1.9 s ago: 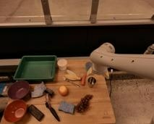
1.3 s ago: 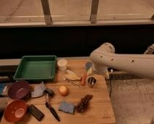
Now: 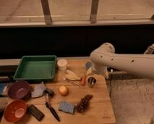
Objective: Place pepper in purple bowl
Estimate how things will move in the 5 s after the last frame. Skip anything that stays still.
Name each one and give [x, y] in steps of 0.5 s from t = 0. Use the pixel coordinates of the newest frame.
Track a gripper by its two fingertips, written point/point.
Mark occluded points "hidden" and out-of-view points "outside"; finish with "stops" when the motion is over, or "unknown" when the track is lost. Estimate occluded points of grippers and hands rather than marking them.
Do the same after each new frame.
robot's right gripper: [88, 76]/[105, 77] [82, 76]/[99, 76] [77, 78]/[92, 73] [77, 79]/[89, 70] [76, 80]/[89, 71] [76, 81]/[88, 72] [78, 82]/[89, 74] [78, 82]/[89, 75] [76, 84]/[87, 77] [78, 84]/[85, 80] [82, 82]/[83, 82]

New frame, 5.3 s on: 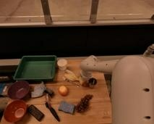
red chili pepper: [85, 80] [88, 75] [82, 66] [77, 57] [69, 51] [58, 50] [51, 50] [49, 51] [42, 55] [29, 63] [23, 67]
robot's right gripper: [82, 82]/[83, 82] [86, 77]/[87, 77] [87, 69]/[88, 69] [79, 60]/[80, 59] [69, 54]/[69, 54] [52, 54]/[53, 53] [52, 54]/[52, 53] [52, 54]/[52, 53] [44, 59]/[45, 59] [32, 67]/[32, 67] [20, 74]/[20, 74]

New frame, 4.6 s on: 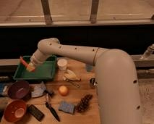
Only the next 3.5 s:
red chili pepper: [27, 65] [22, 68] [18, 71] [14, 74] [11, 79] [9, 82] [9, 83] [15, 87]
robot's right gripper: [29, 69]/[29, 68] [19, 75]/[20, 74] [20, 75]/[20, 74] [17, 78]/[17, 77] [13, 82]/[14, 81] [10, 88]/[12, 84] [8, 91]/[14, 81] [8, 91]/[14, 82]

